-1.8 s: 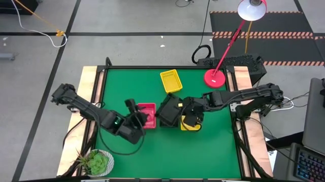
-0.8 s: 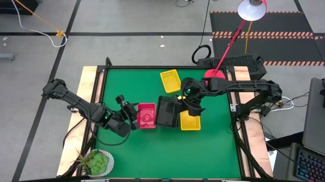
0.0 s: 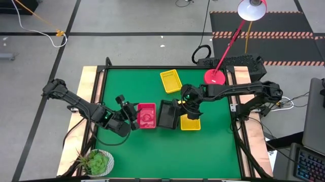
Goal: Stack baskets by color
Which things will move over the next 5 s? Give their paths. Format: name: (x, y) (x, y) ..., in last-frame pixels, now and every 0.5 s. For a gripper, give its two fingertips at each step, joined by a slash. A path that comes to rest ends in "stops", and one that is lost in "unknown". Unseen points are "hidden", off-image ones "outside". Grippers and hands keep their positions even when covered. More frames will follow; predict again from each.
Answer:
robot's left gripper: (140, 104)/(142, 108) (141, 104)/(143, 109) (141, 104)/(143, 109) (141, 104)/(143, 109) (143, 104)/(145, 109) (155, 108)/(157, 113) (156, 107)/(157, 113) (156, 107)/(158, 113) (157, 105)/(158, 110) (157, 101)/(159, 106) (157, 101)/(159, 105)
robot's right gripper: (175, 116)/(175, 116) (177, 114)/(177, 114) (178, 114)/(178, 113) (178, 114)/(177, 113) (177, 113)/(176, 112) (181, 114)/(180, 113) (194, 103)/(194, 101) (196, 104)/(196, 102) (193, 104)/(194, 102) (193, 101)/(194, 100) (187, 80)/(189, 79)

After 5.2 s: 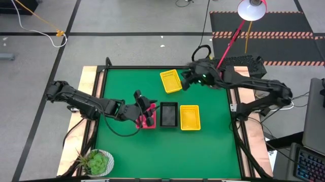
yellow plastic basket: (171, 81) (171, 81) (171, 81) (171, 81) (171, 82) (170, 83) (172, 83) (172, 81) (183, 78) (192, 83) (193, 95)
robot's left gripper: (158, 101)/(160, 106) (157, 103)/(159, 108) (157, 104)/(159, 108) (157, 104)/(159, 108) (157, 104)/(159, 108) (157, 104)/(159, 108) (157, 104)/(159, 108) (157, 104)/(159, 108) (159, 106)/(161, 111) (162, 107)/(163, 112) (159, 110)/(160, 115)
robot's right gripper: (181, 73)/(182, 72) (177, 72)/(180, 71) (177, 81)/(180, 79) (177, 81)/(180, 80) (179, 82)/(180, 82) (178, 82)/(179, 82) (180, 85)/(181, 84) (181, 82)/(181, 82) (195, 76)/(195, 76) (205, 85)/(205, 85) (204, 98)/(204, 98)

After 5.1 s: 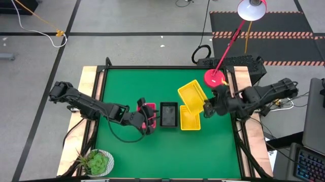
yellow plastic basket: (193, 97) (197, 109) (195, 109) (193, 111) (192, 112) (191, 114) stops
robot's left gripper: (159, 111)/(160, 116) (155, 120)/(155, 125) (154, 124)/(154, 130) (154, 123)/(155, 128) (154, 123)/(155, 128) (155, 123)/(156, 129) (155, 123)/(156, 129) (155, 122)/(156, 127) (156, 121)/(157, 126) (157, 115)/(159, 121) (164, 103)/(166, 107)
robot's right gripper: (205, 101)/(205, 101) (206, 113)/(206, 113) (204, 115)/(204, 115) (200, 117)/(200, 117) (200, 119)/(201, 119) (200, 120)/(200, 120) (199, 121)/(199, 121) (199, 121)/(201, 121) (199, 119)/(201, 119) (198, 117)/(200, 115) (191, 113)/(192, 110)

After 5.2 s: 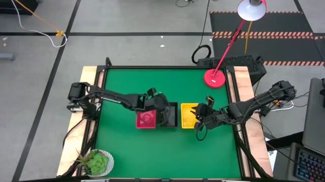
robot's left gripper: (165, 100)/(167, 105) (163, 99)/(164, 103) (162, 99)/(163, 103) (162, 103)/(162, 105) (149, 105)/(149, 105) (145, 106)/(145, 106) (141, 107)/(141, 108) (137, 107)/(137, 107) (134, 109)/(134, 109) (131, 107)/(131, 107) (129, 106)/(129, 106)
robot's right gripper: (190, 110)/(191, 107) (189, 107)/(191, 104) (189, 107)/(190, 104) (190, 107)/(190, 105) (194, 105)/(194, 105) (196, 107)/(196, 107) (197, 110)/(197, 110) (199, 110)/(199, 110) (201, 109)/(201, 109) (203, 109)/(203, 109) (205, 108)/(205, 108)

